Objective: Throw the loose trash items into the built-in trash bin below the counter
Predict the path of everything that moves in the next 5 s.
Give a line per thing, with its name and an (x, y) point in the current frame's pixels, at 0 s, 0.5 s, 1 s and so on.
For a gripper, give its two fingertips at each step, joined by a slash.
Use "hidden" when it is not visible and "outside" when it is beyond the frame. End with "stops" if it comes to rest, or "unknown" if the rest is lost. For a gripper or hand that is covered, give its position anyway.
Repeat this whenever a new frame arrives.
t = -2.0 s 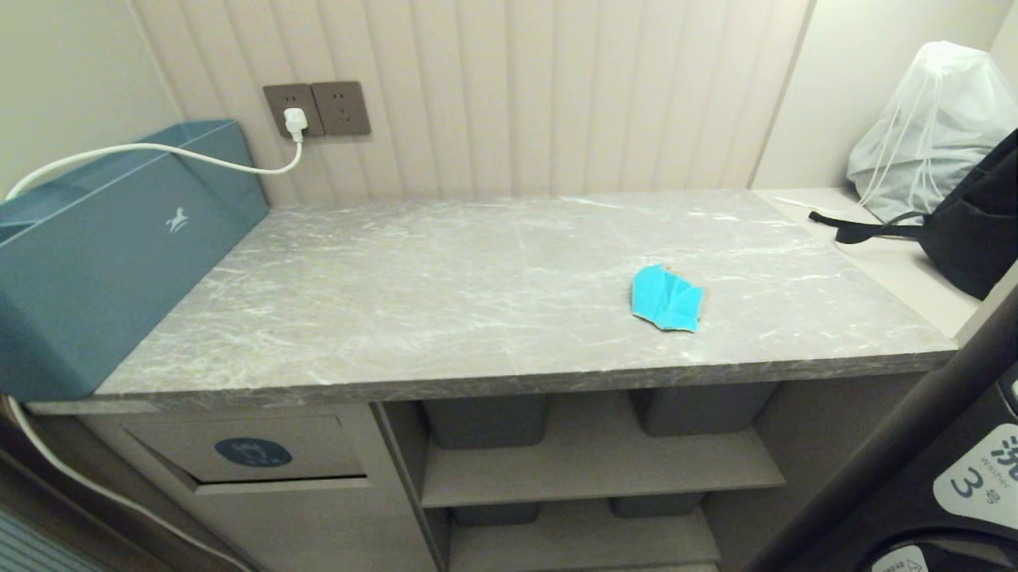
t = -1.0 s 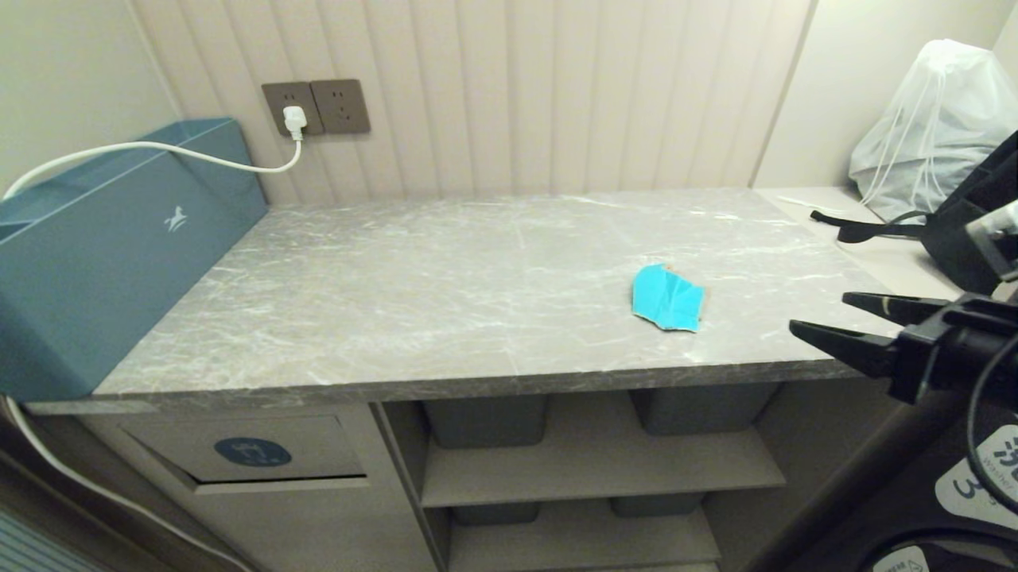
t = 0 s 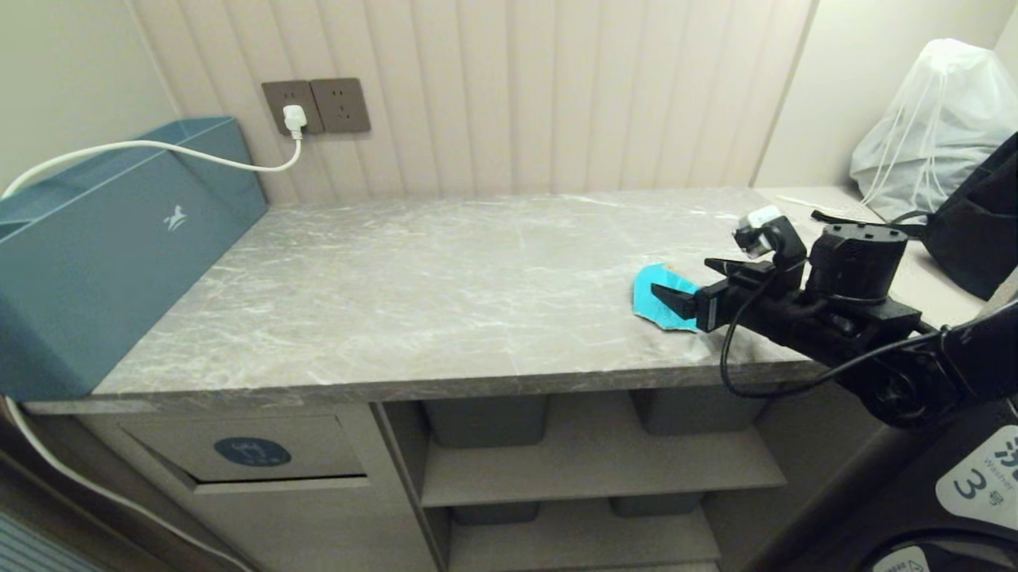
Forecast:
robot's right gripper: (649, 285)/(704, 261) (636, 287)/(690, 263) (635, 299)/(688, 273) (647, 294)/(671, 282) (661, 284)/(663, 283) (689, 271)/(691, 270) (703, 274)/(724, 278) (692, 282)/(728, 303) (678, 292)/(721, 315) (668, 299)/(711, 323) (656, 303)/(695, 327)

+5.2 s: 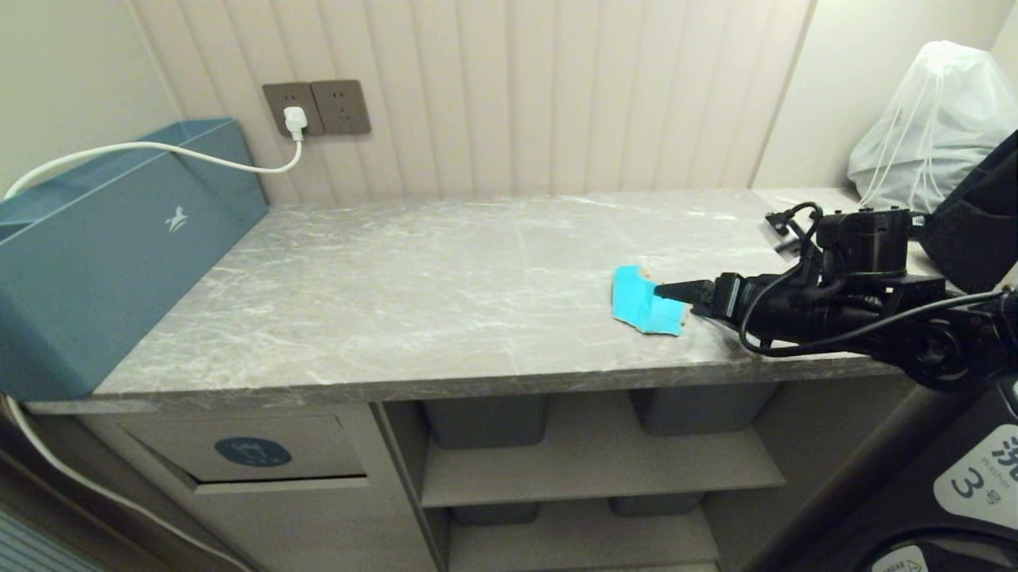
blue and brown cardboard scrap: (647, 304) (640, 299) (639, 299) (639, 299) (637, 300) (628, 304) (611, 304) (607, 302) (634, 308) (650, 387) (624, 526)
robot's right gripper: (651, 299)/(689, 320) (645, 290)/(683, 311) (651, 286)/(689, 306) (640, 279)/(677, 300) (632, 280)/(666, 301) (638, 283)/(672, 306) (640, 301)/(651, 307) (644, 304)/(646, 304) (671, 282)/(673, 283) (700, 272)/(701, 273) (699, 275)/(701, 276)

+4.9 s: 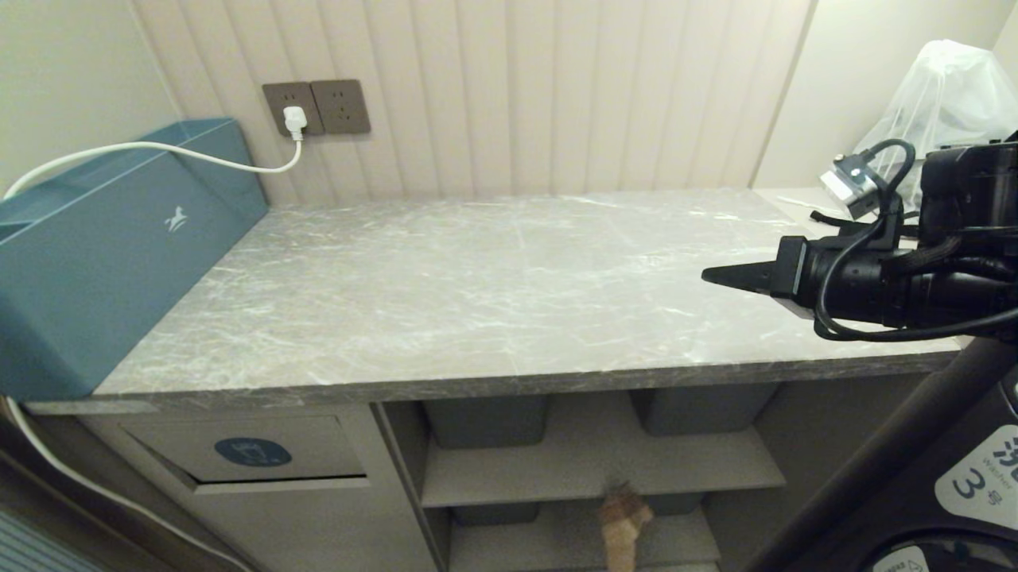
robot's right gripper: (700, 274)/(702, 274) (710, 273)/(712, 274) (850, 321)/(853, 321) (970, 519)/(974, 519) outside outside outside stops

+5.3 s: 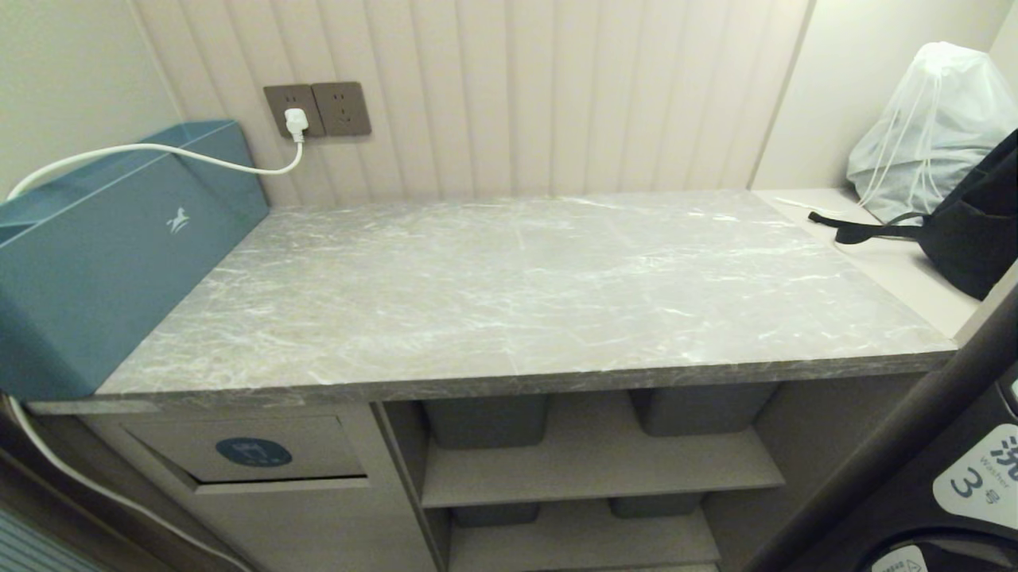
blue and brown cardboard scrap: hidden hidden hidden hidden hidden (538, 550) (538, 529) (538, 520) (539, 508) (540, 495) (541, 487)

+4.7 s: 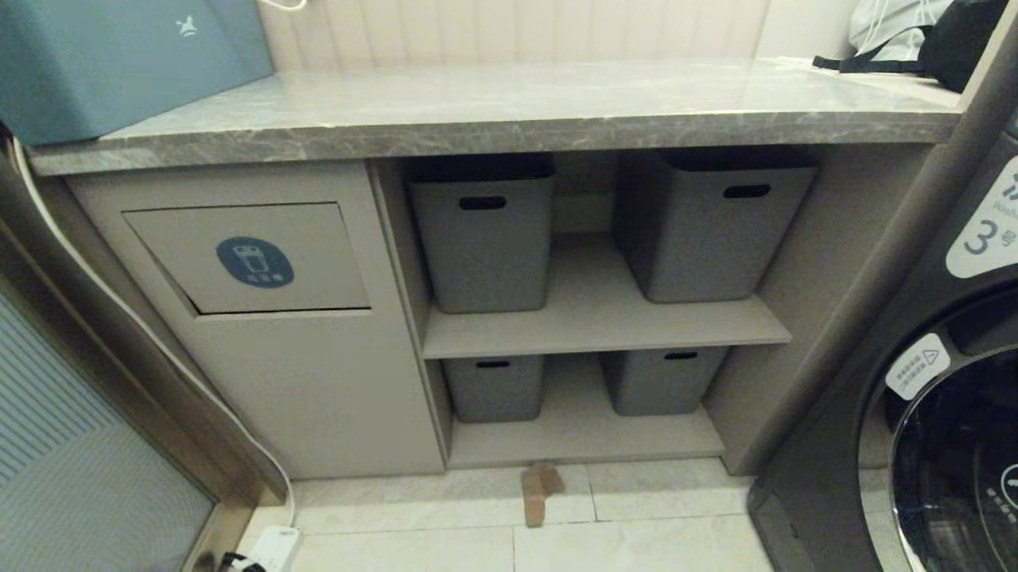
blue and brown cardboard scrap: (541, 489) (541, 484) (541, 474) (541, 450) (541, 426) (541, 404) (542, 383) (543, 361) (544, 343) (545, 331) (546, 329)

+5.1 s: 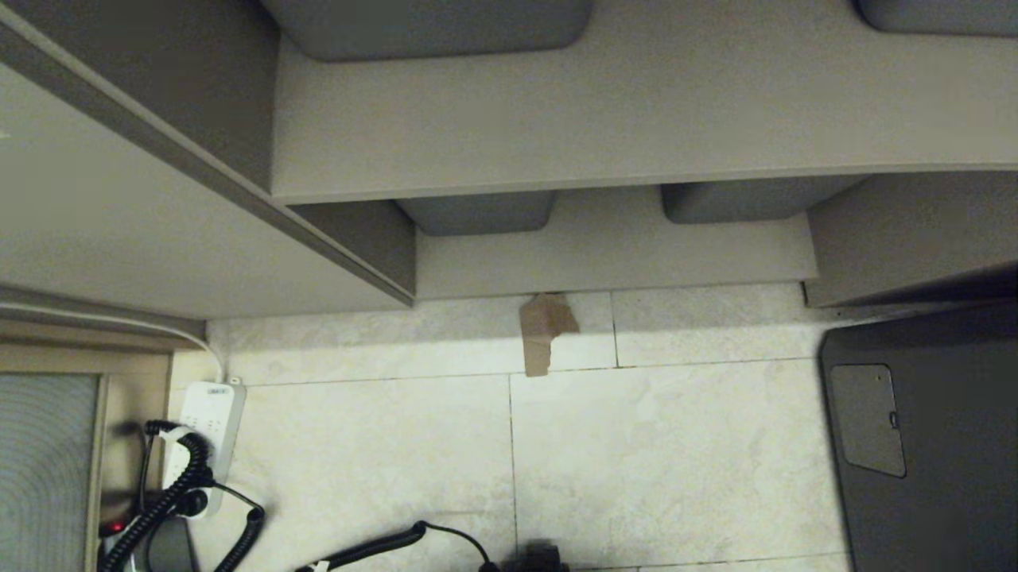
blue and brown cardboard scrap: (546, 329) (546, 329) (540, 329) (532, 329) (514, 328) stops
robot's left gripper: outside outside outside outside outside outside (59, 569)/outside outside (323, 533)/outside (447, 450)/(502, 486) (475, 407)/(537, 426)

